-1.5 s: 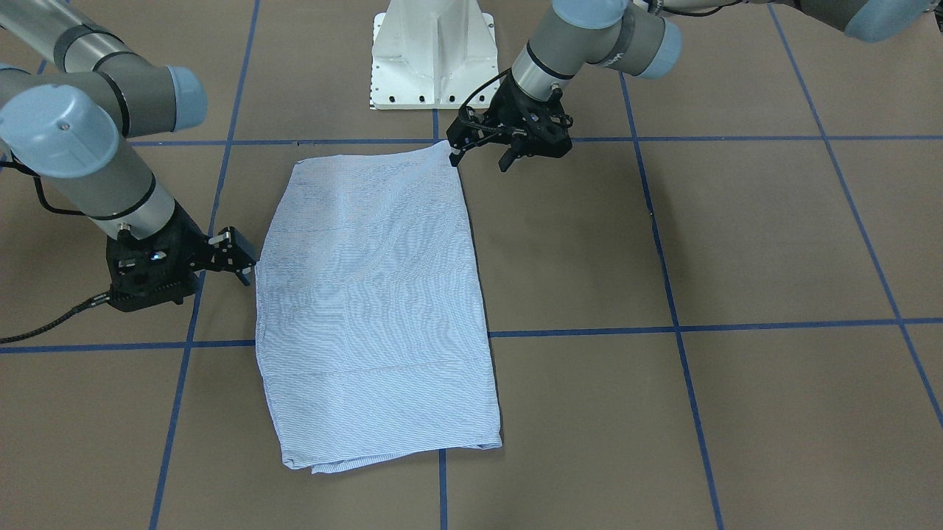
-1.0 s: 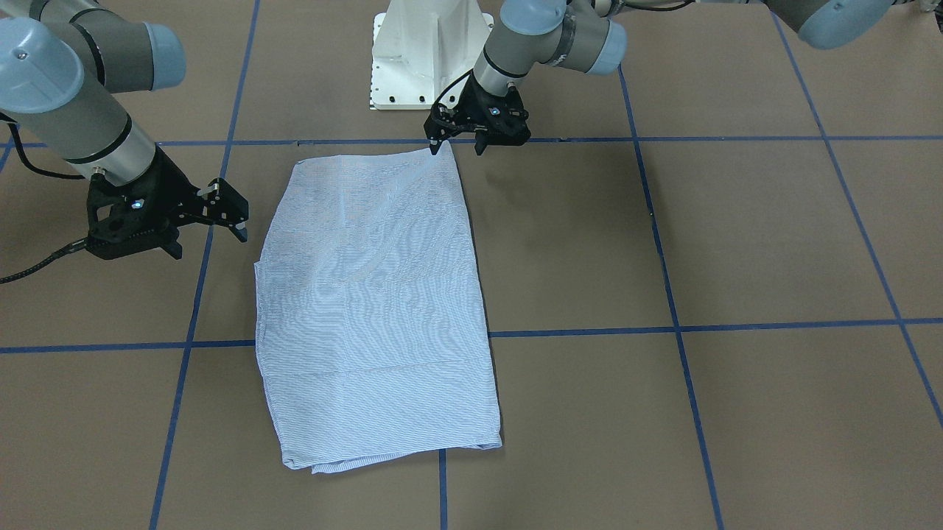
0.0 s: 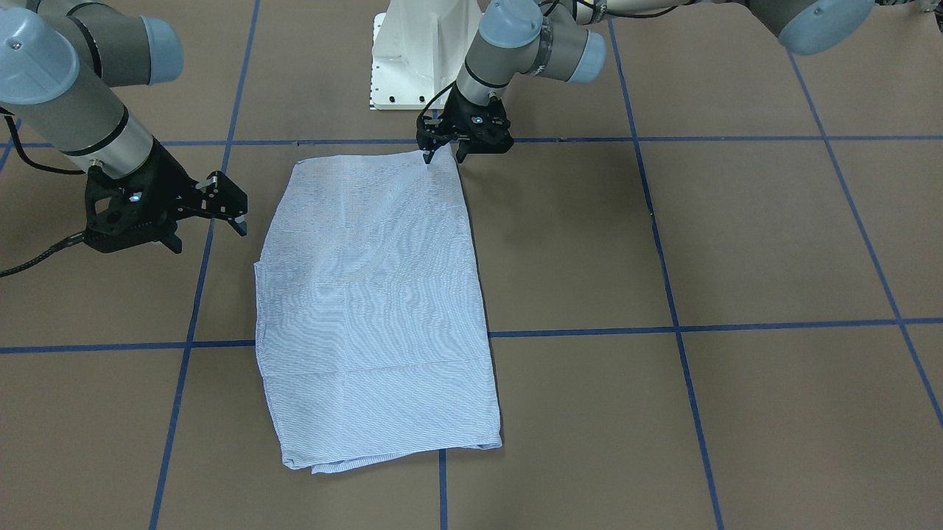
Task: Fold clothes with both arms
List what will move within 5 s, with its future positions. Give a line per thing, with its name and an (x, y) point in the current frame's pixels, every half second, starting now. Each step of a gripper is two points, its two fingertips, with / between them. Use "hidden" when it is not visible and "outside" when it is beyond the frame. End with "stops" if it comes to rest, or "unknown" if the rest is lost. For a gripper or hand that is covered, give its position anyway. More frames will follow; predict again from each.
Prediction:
robot's right gripper: (243, 232)/(183, 248) (242, 233)/(183, 249) (242, 233)/(182, 249) (242, 233)/(182, 249) (242, 231)/(183, 246) (286, 208)/(231, 213) (338, 193)/(290, 185) (349, 187)/(307, 172) (336, 185)/(295, 169) (340, 179)/(300, 163) (342, 177)/(302, 162)

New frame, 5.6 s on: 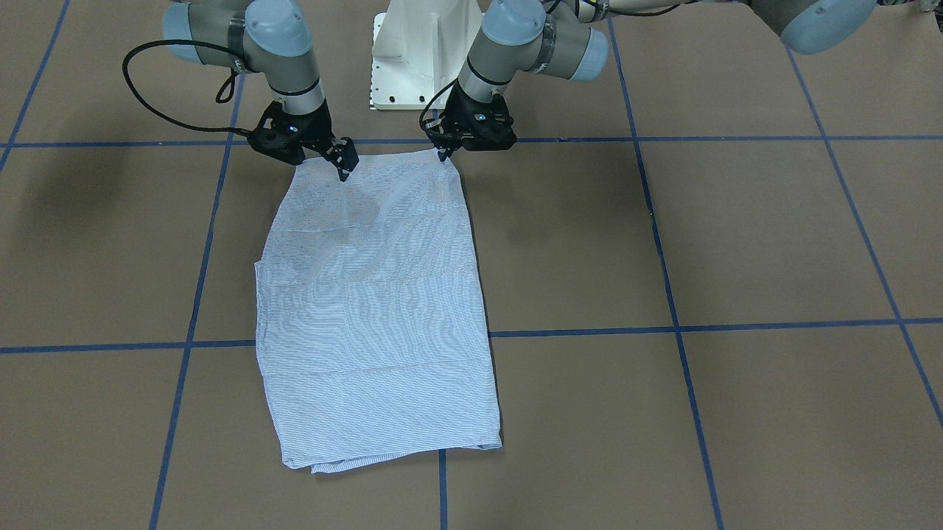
light blue striped garment: (376, 306) (376, 306) (376, 306) (376, 306) (376, 305) (381, 295) (385, 285) (391, 261) (398, 220) (406, 179) (411, 166)
robot's left gripper: (442, 159)/(442, 159) (441, 159)/(441, 159) (441, 159)/(441, 159) (441, 159)/(441, 159) (441, 159)/(441, 159) (439, 156)/(439, 156) (435, 130)/(434, 130) (444, 88)/(444, 88) (460, 45)/(459, 45) (466, 11)/(466, 11) (471, 31)/(470, 31)
robot's right gripper: (343, 180)/(302, 165) (343, 181)/(303, 166) (341, 183)/(304, 168) (331, 183)/(315, 177) (330, 182)/(319, 178) (331, 181)/(329, 180) (341, 164)/(339, 163) (345, 126)/(343, 125) (350, 69)/(348, 68) (358, 31)/(356, 31) (361, 79)/(359, 79)

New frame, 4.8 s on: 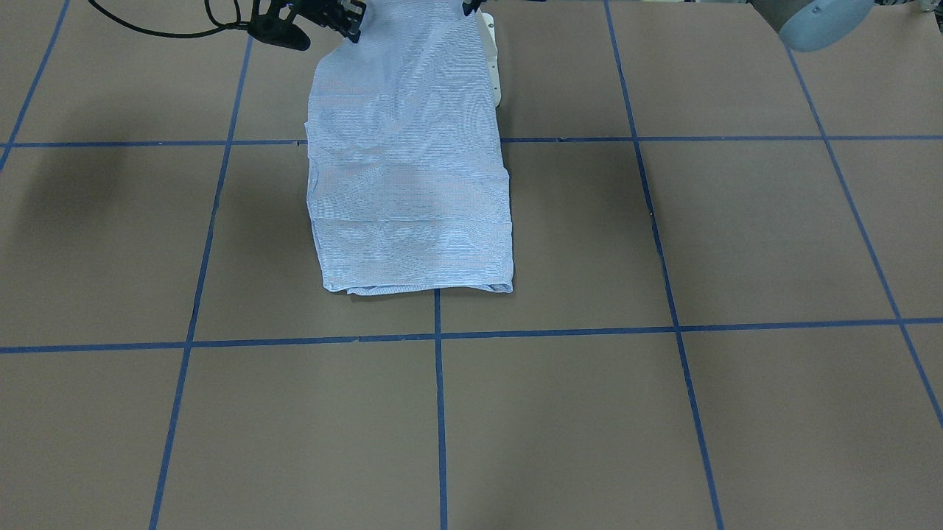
light blue striped garment: (410, 156) (412, 179) (413, 207) (413, 222) (414, 231) (414, 233) (413, 241) stops
robot's left gripper: (468, 17)/(468, 16) (480, 60)/(480, 60) (484, 128)/(484, 128) (489, 177)/(488, 177) (492, 201)/(492, 201) (490, 214)/(488, 214) (530, 233)/(491, 236) (565, 237)/(515, 242) (641, 240)/(585, 239) (800, 249)/(735, 240) outside/(935, 206)
robot's right gripper: (358, 51)/(356, 51) (360, 111)/(358, 111) (358, 166)/(356, 165) (360, 210)/(358, 210) (366, 245)/(364, 244) (368, 253)/(359, 251) (380, 261)/(336, 255) (376, 263)/(321, 259) (240, 294)/(176, 299) (55, 279)/outside outside

